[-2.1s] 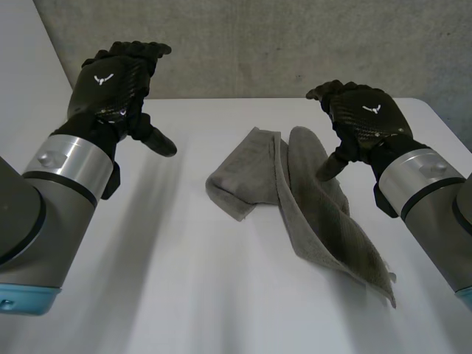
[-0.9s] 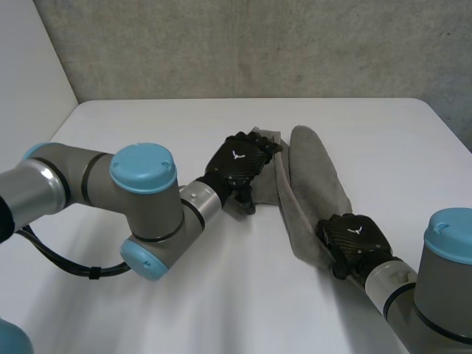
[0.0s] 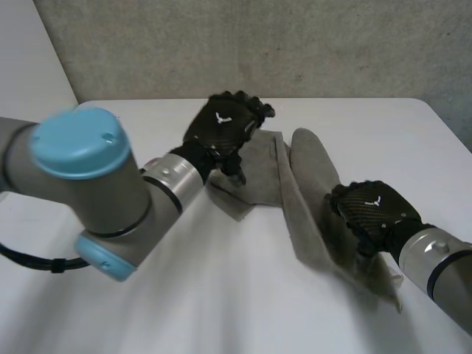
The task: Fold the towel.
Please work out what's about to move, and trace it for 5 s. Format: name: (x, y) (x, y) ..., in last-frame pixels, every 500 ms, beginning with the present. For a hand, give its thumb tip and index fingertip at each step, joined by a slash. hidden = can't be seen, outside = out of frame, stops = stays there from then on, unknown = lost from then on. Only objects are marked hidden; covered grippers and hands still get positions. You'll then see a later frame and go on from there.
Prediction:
gray towel: (303, 205) (304, 207) (304, 207) (304, 207) (304, 207) (307, 203) (311, 199) (305, 196) (264, 199) (233, 203) (244, 204)
left hand: (240, 182)/(272, 113) (260, 170)/(271, 161) (277, 193)/(287, 185) (279, 207)/(294, 194) (277, 218)/(297, 198) (283, 205)/(303, 183) (289, 192)/(308, 168) (283, 187)/(301, 160) (228, 212)/(245, 184) (175, 230)/(192, 195) (137, 221)/(154, 172)
right hand: (359, 268)/(329, 203) (347, 227)/(325, 153) (337, 243)/(321, 169) (338, 258)/(318, 190) (340, 274)/(316, 211) (349, 255)/(327, 203) (358, 237)/(338, 195) (362, 221)/(343, 188) (346, 215)/(325, 183) (337, 212)/(316, 182) (355, 221)/(335, 193)

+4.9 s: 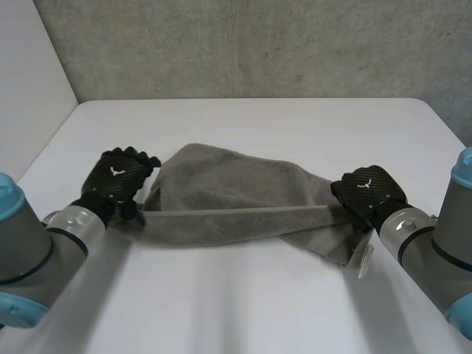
gray towel: (243, 204) (248, 204) (252, 200) (250, 196) (239, 190) (228, 185) (221, 184) (223, 186) (230, 183) (240, 185) (251, 186)
left hand: (139, 218)/(158, 163) (125, 232)/(138, 210) (114, 192)/(125, 171) (108, 174)/(119, 152) (110, 189)/(123, 163) (112, 205)/(127, 175) (117, 223)/(131, 191) (133, 237)/(145, 217) (128, 216)/(138, 201) (145, 185)/(155, 170) (162, 154)/(172, 140)
right hand: (355, 220)/(335, 192) (355, 225)/(336, 197) (366, 194)/(347, 168) (366, 180)/(347, 156) (351, 193)/(331, 168) (335, 207)/(315, 181) (330, 219)/(312, 190) (330, 222)/(311, 193) (342, 215)/(323, 187) (346, 194)/(329, 172) (350, 173)/(334, 156)

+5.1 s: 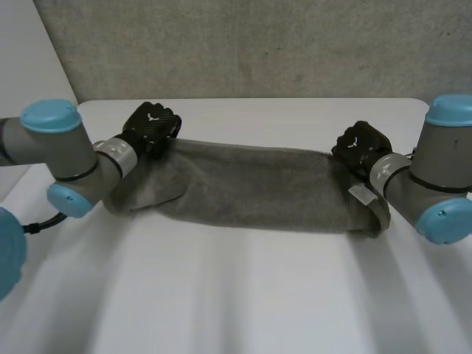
gray towel: (253, 187) (257, 187) (269, 178) (268, 188) (264, 190) (260, 191) (261, 192) (258, 190) (255, 187) (259, 189) (262, 194)
left hand: (165, 148)/(176, 133) (170, 152)/(189, 121) (157, 145)/(181, 83) (150, 187)/(173, 130) (146, 181)/(169, 126) (141, 175)/(164, 123) (150, 204)/(172, 161) (144, 202)/(164, 163) (129, 178)/(145, 139) (127, 185)/(147, 145) (137, 204)/(162, 171)
right hand: (351, 169)/(336, 153) (348, 166)/(325, 136) (372, 129)/(338, 77) (383, 162)/(351, 121) (376, 201)/(346, 152) (369, 240)/(342, 183) (375, 242)/(358, 195) (386, 229)/(374, 195) (397, 215)/(386, 189) (408, 210)/(396, 177) (407, 218)/(393, 177)

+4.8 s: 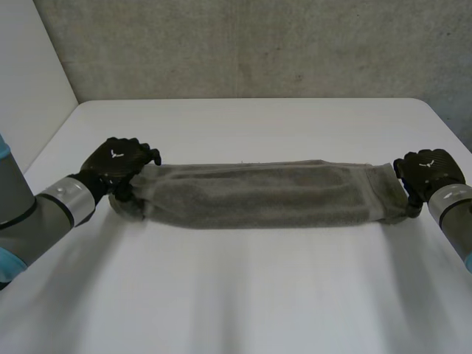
gray towel: (262, 194) (262, 194) (272, 190) (292, 189) (257, 194) (238, 194) (235, 193) stops
left hand: (130, 198)/(159, 161) (148, 212)/(166, 186) (146, 209)/(166, 181) (143, 210)/(163, 169) (135, 190)/(160, 131) (152, 176)/(177, 111) (180, 190)/(199, 158) (182, 187)/(198, 165) (178, 209)/(197, 179) (199, 200)/(224, 165) (181, 210)/(190, 174)
right hand: (412, 213)/(398, 170) (400, 226)/(385, 188) (412, 208)/(403, 183) (450, 185)/(441, 158) (283, 155)/(270, 128) (232, 170)/(211, 133) (278, 218)/(256, 166) (289, 230)/(269, 186) (290, 234)/(270, 192) (292, 235)/(271, 194) (296, 234)/(275, 196)

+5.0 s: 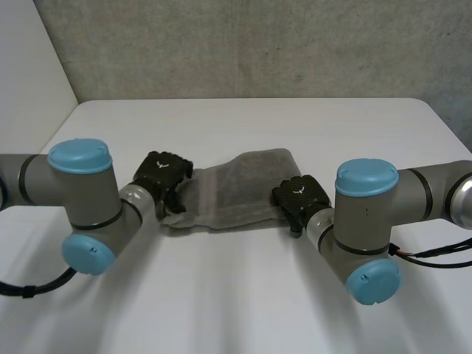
gray towel: (232, 192) (232, 193) (222, 193) (211, 192) (204, 192) (203, 193) (201, 194) (195, 199) (183, 211) (178, 217) (178, 215)
left hand: (181, 210)/(190, 174) (178, 220)/(187, 186) (162, 196)/(170, 150) (147, 173)/(154, 114) (145, 164)/(152, 104) (164, 179)/(171, 132) (183, 193)/(190, 160) (180, 213)/(188, 188) (154, 237)/(162, 208) (149, 237)/(158, 196) (154, 214)/(167, 156)
right hand: (296, 234)/(275, 196) (309, 222)/(292, 188) (266, 219)/(241, 178) (224, 216)/(191, 167) (208, 212)/(172, 158) (233, 207)/(202, 151) (258, 202)/(231, 144) (253, 210)/(230, 153) (219, 230)/(195, 177) (217, 223)/(191, 168) (225, 191)/(201, 131)

